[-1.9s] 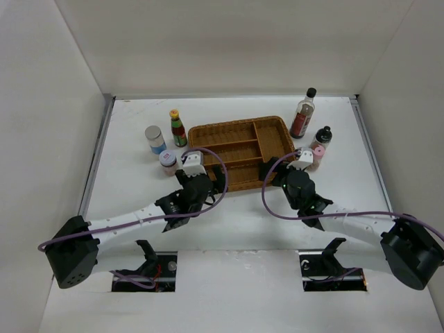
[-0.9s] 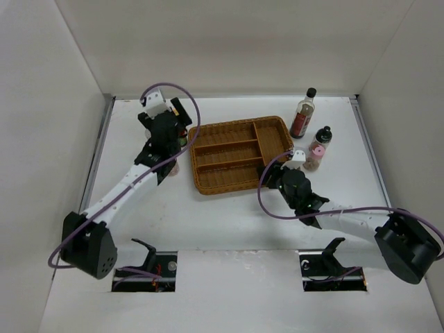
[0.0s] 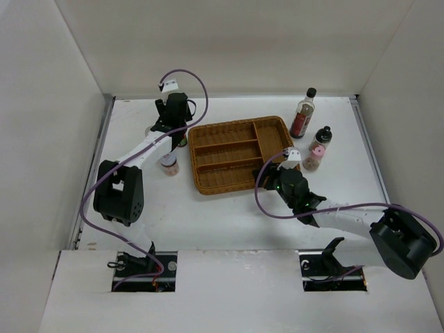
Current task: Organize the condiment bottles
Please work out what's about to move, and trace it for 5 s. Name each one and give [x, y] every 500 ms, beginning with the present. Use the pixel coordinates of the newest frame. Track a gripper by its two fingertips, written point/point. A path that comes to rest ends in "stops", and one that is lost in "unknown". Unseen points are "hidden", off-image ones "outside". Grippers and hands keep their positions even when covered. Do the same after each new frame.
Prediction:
yellow-capped sauce bottle: [178, 130] [177, 130] [186, 120] [199, 121] [203, 125] [203, 127] [203, 130] [203, 130] [203, 130] hidden [203, 130]
robot's left gripper: [170, 114]/[182, 111] [170, 115]/[178, 113] [173, 99]/[181, 98] [196, 100]/[204, 100] [198, 115]/[206, 115] [186, 112]/[207, 109] [145, 125]/[166, 116] [145, 138]/[159, 132] [138, 125]/[153, 118] [200, 90]/[217, 88] [220, 113]/[235, 114]

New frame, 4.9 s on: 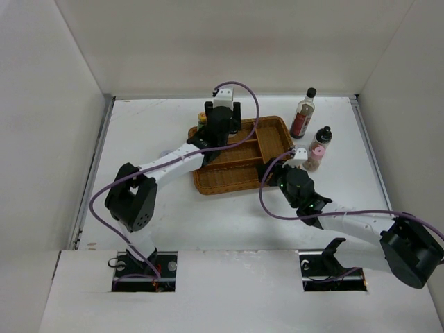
robot's left gripper: [220, 113]/[235, 114] [219, 119]/[233, 120] [217, 119]/[233, 120] [219, 106]/[240, 106] [155, 157]/[179, 151] [158, 164]/[179, 159] [159, 160]/[174, 156] [206, 130]/[223, 130] [240, 116]/[255, 117] [239, 121]/[254, 122] [239, 123]/[259, 125]
robot's right gripper: [257, 164]/[270, 164] [257, 164]/[270, 164] [256, 164]/[271, 165] [261, 163]/[269, 164] [257, 163]/[273, 164] [255, 164]/[273, 165] [254, 165]/[273, 165] [270, 161]/[274, 161] [276, 159]/[283, 160] stops

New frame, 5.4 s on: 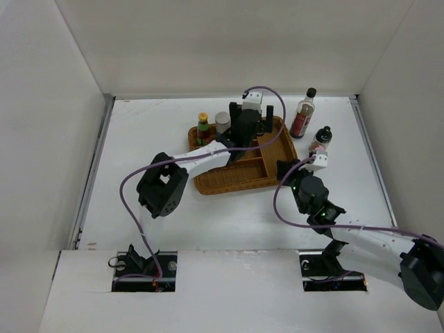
tall clear bottle with red label: [302, 116] [302, 116] [302, 116] [302, 116] [302, 116] [285, 120] [251, 129] [217, 140] [203, 141] stops
robot's left gripper: [244, 114]/[269, 117] [212, 109]/[240, 109] [149, 172]/[169, 159] [151, 178]/[167, 164] [153, 177]/[169, 162] stops
robot's right gripper: [278, 160]/[283, 161] [277, 161]/[283, 161] [278, 126]/[297, 131] [304, 98]/[325, 105] [308, 97]/[316, 99] [312, 85]/[322, 87] [244, 106]/[254, 105] [207, 118]/[216, 116] [195, 127]/[204, 124] [192, 130]/[207, 125] [191, 124]/[214, 117]

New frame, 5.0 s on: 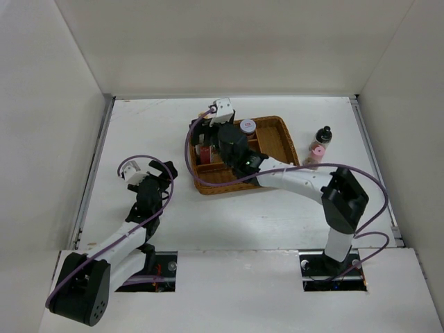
pink-capped shaker: [314, 158] hidden [314, 158] [314, 158] [265, 142] [250, 144] hidden [250, 147] stops
black-capped spice bottle: [321, 141] [321, 141] hidden hidden [321, 141] [321, 141] [321, 141] hidden hidden [307, 119] [257, 125]
robot's right gripper: [190, 125]/[213, 118] [275, 120]/[298, 123] [311, 143]/[331, 151] [314, 147]/[325, 152] [267, 125]/[280, 128] [248, 139]/[260, 139] [241, 142]/[262, 141] [317, 118]/[338, 128] [316, 129]/[334, 137] [322, 125]/[336, 132] [257, 114]/[273, 115]

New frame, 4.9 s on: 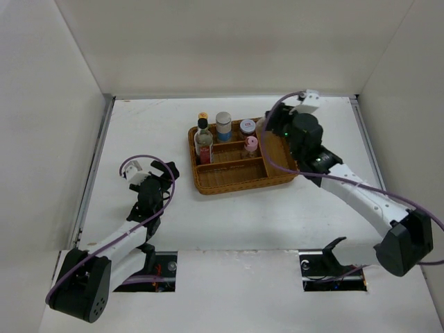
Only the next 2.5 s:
black-capped spice bottle: [267, 121] [235, 138] [226, 148] stops
robot's right gripper: [268, 111]/[284, 114] [225, 134]/[239, 133] [218, 145]/[236, 141] [252, 119]/[276, 119] [325, 151]/[338, 168] [318, 153]/[330, 169]

